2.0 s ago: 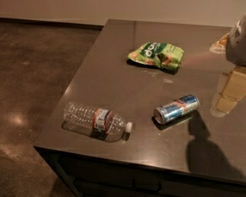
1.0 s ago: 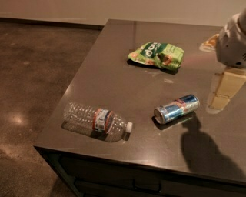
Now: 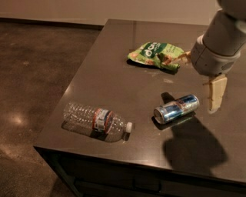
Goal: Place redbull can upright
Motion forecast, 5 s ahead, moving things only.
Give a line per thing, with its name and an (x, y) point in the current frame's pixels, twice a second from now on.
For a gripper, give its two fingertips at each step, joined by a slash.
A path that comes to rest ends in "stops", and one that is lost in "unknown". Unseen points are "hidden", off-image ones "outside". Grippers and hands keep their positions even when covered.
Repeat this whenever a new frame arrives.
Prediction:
blue and silver Red Bull can: (176, 109) (176, 109) (176, 109) (176, 109) (176, 109) (175, 101) (173, 87) (175, 75) (176, 68) (177, 68) (179, 65)
robot gripper with tan fingers: (173, 61)/(211, 112) (168, 72)/(213, 116) (167, 80)/(210, 118) (168, 87)/(206, 120) (176, 98)/(192, 113) (177, 89)/(190, 103) (175, 76)/(189, 89) (176, 62)/(190, 76) (174, 53)/(190, 67) (175, 52)/(191, 66) (175, 49)/(192, 61)

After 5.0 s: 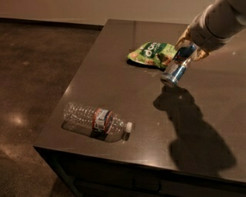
blue and silver Red Bull can: (179, 65) (181, 60) (184, 56) (190, 56) (192, 57) (193, 58) (194, 59) (196, 60) (201, 61) (208, 65) (211, 71)
robot gripper with tan fingers: (175, 49)/(192, 61) (176, 43)/(193, 54) (180, 38)/(195, 47) (184, 38)/(198, 42) (187, 38)/(199, 40) (188, 40)/(200, 39) (189, 41)/(201, 38) (192, 43)/(202, 38) (196, 45)/(205, 38) (203, 50)/(212, 42) (205, 57)/(214, 48)

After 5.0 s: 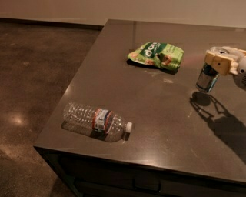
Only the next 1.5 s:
blue and silver Red Bull can: (211, 71) (204, 76) (199, 78) (195, 80)
robot gripper with tan fingers: (205, 57)/(214, 48) (200, 62)/(209, 54) (195, 65)/(204, 56) (192, 66)/(200, 58)

